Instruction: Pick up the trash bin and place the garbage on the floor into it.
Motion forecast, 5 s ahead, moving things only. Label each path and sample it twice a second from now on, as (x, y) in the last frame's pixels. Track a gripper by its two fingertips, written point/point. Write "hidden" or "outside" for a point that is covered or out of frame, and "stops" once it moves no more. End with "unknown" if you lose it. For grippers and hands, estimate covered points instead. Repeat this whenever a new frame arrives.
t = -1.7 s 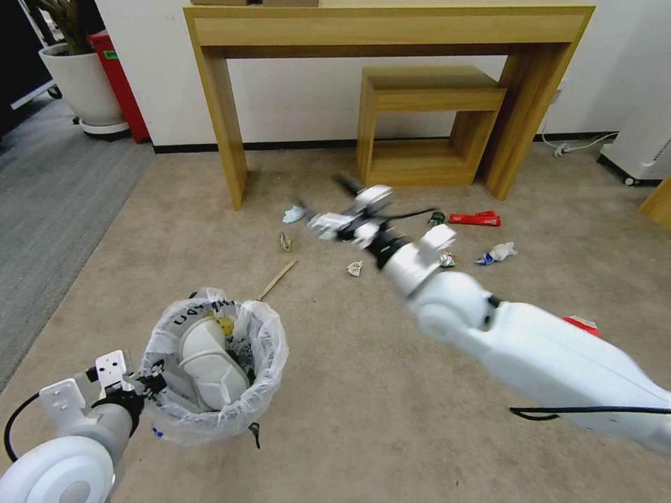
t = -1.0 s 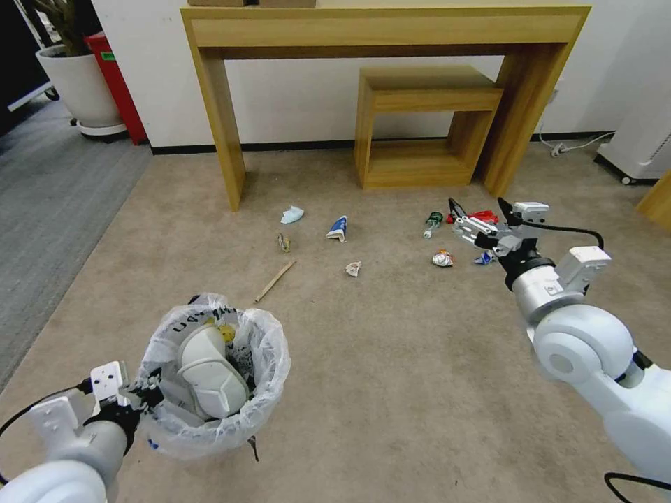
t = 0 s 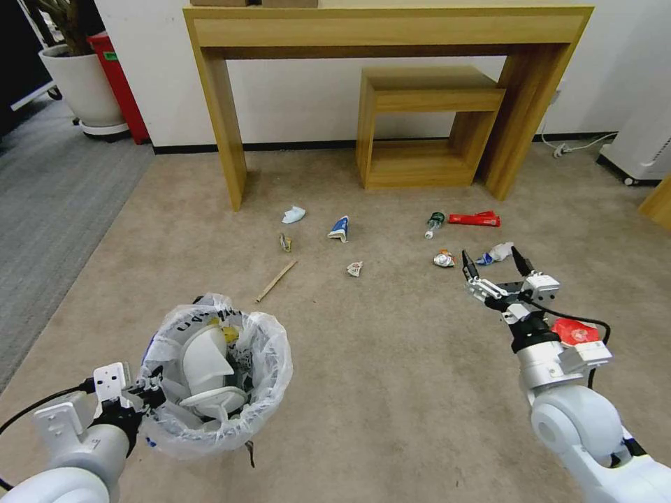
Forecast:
wooden stick: (276, 281) (276, 281) (276, 281) (276, 281) (282, 281) (297, 281) (311, 281) (326, 282) (327, 285) (328, 309) (328, 340)
yellow snack wrapper: (285, 242) (285, 242) (285, 242) (285, 242) (290, 242) (303, 242) (316, 243) (329, 243) (330, 246) (332, 265) (332, 288)
robot's right gripper: (515, 249)/(465, 252) (523, 254)/(472, 255) (523, 255)/(472, 256) (514, 257)/(469, 258) (510, 258)/(467, 259) stops

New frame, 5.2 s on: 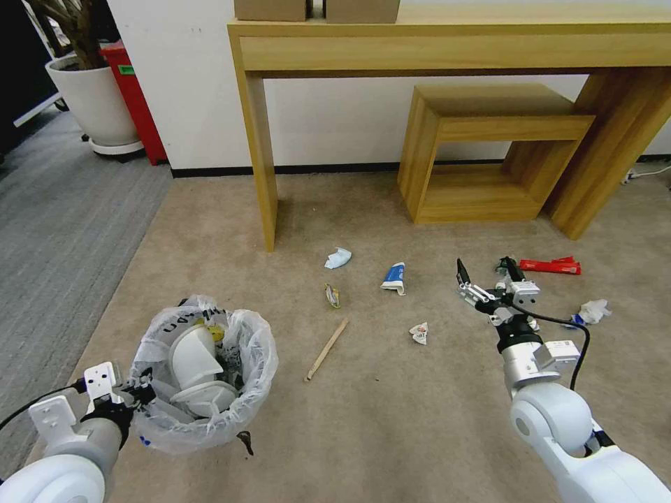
trash bin with white plastic liner: (204, 374) (205, 375) (205, 375) (203, 377) (200, 380) (198, 383) (197, 386) (197, 388) (198, 386) stops
wooden stick: (327, 350) (327, 357) (327, 365) stops
yellow snack wrapper: (332, 296) (333, 301) (333, 307) stops
robot's left gripper: (151, 372)/(151, 372) (151, 372)/(151, 372) (151, 373)/(152, 373) (151, 374)/(151, 374) (147, 378)/(147, 378) (145, 382)/(145, 382) (144, 387)/(144, 387) (145, 388)/(145, 388) (145, 386)/(145, 386) stops
robot's right gripper: (508, 259)/(459, 261) (508, 259)/(460, 261) (504, 259)/(456, 259) (499, 263)/(452, 261) (462, 302)/(424, 290) (398, 346)/(365, 329) (374, 372)/(342, 356) (355, 371)/(324, 357) (355, 371)/(324, 360) stops

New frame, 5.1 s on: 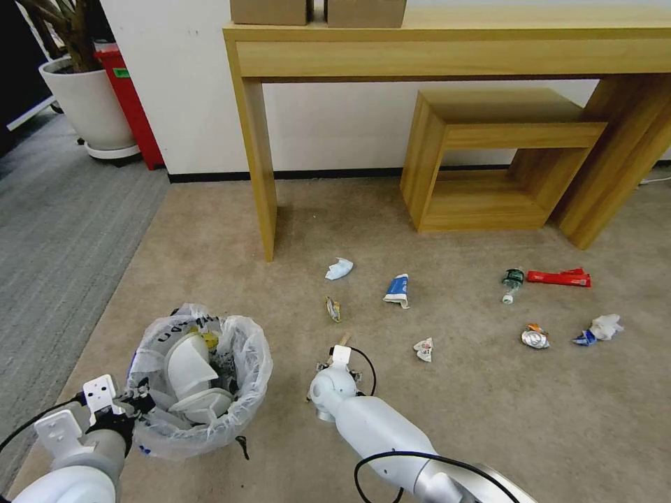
trash bin with white plastic liner: (199, 381) (201, 380) (202, 379) (203, 376) (203, 374) (203, 372) (203, 372) (202, 375) (204, 370) stops
wooden stick: (327, 368) (327, 368) (327, 368) (329, 369) (331, 370) (330, 371) (322, 370) (312, 328) (292, 235) (219, 258) (201, 288)
robot's left gripper: (147, 382)/(147, 382) (149, 381)/(149, 380) (150, 380)/(150, 380) (152, 379)/(152, 379) (152, 376)/(152, 376) (152, 374)/(152, 374) stops
robot's right gripper: (354, 370)/(326, 363) (352, 369)/(323, 362) (349, 370)/(320, 364) (348, 373)/(318, 369) (341, 371)/(324, 369) (332, 375)/(325, 374) (319, 374)/(319, 374) (311, 331)/(311, 331) (287, 245)/(287, 245) (216, 280)/(216, 281) (190, 326)/(189, 326)

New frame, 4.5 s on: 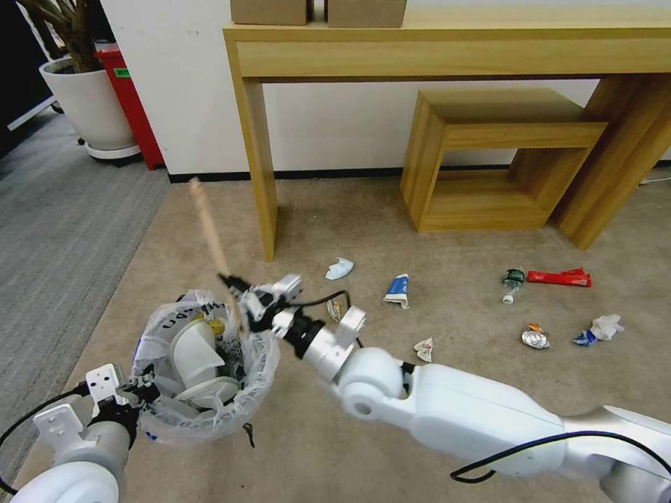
wooden stick: (219, 258) (201, 288) (184, 318) (189, 372) (192, 385) (194, 385) (196, 381) (193, 379) (191, 381) stops
yellow snack wrapper: (333, 309) (333, 309) (333, 309) (333, 309) (333, 309) (333, 309) (333, 309) (333, 310) (333, 313) (333, 320) (333, 333)
robot's right gripper: (216, 280)/(216, 281) (190, 326)/(189, 326) (185, 335)/(185, 336) (200, 328)/(185, 345) (225, 286)/(188, 317) (335, 220)/(294, 228) (443, 223)/(402, 218) (493, 240)/(447, 236) (490, 246)/(442, 243) (485, 243)/(438, 241) (484, 242)/(438, 240)

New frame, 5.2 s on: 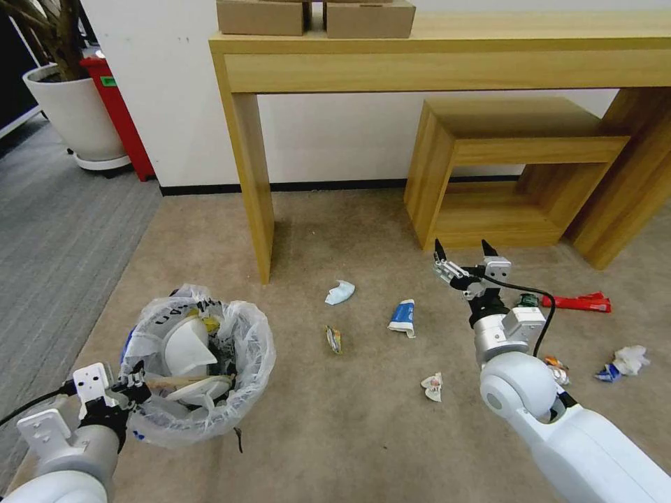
yellow snack wrapper: (333, 338) (333, 360) (333, 380) (333, 391) stops
robot's right gripper: (484, 242)/(437, 240) (484, 241)/(436, 240) (481, 243)/(435, 242) (479, 243)/(432, 242) (476, 247)/(430, 246) (474, 250)/(428, 249) (445, 311)/(403, 308) (406, 383)/(368, 396) (377, 389)/(345, 413) (355, 389)/(325, 411) (337, 383)/(307, 404)

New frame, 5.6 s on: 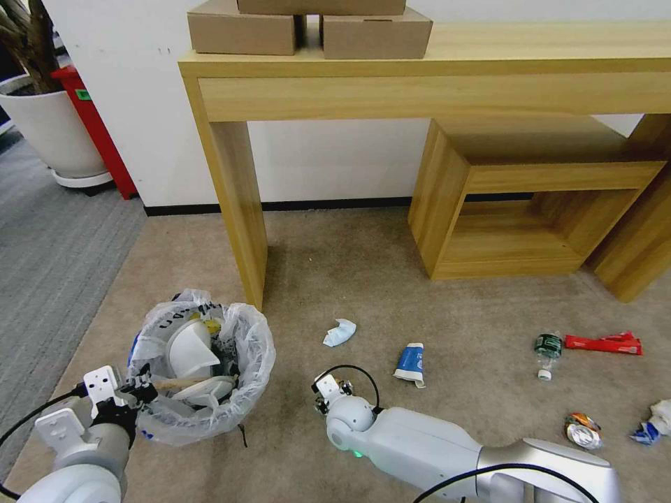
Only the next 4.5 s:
yellow snack wrapper: (332, 392) hidden hidden (304, 263) (222, 295) (215, 336) (225, 354) (226, 366) stops
robot's right gripper: (337, 384)/(319, 397) (332, 389)/(329, 391) (352, 328)/(352, 328) (306, 252)/(306, 252) (218, 315)/(217, 315) (207, 347)/(207, 347) (219, 338)/(205, 352) (227, 302)/(186, 333) (342, 196)/(299, 203) (452, 169)/(407, 168)

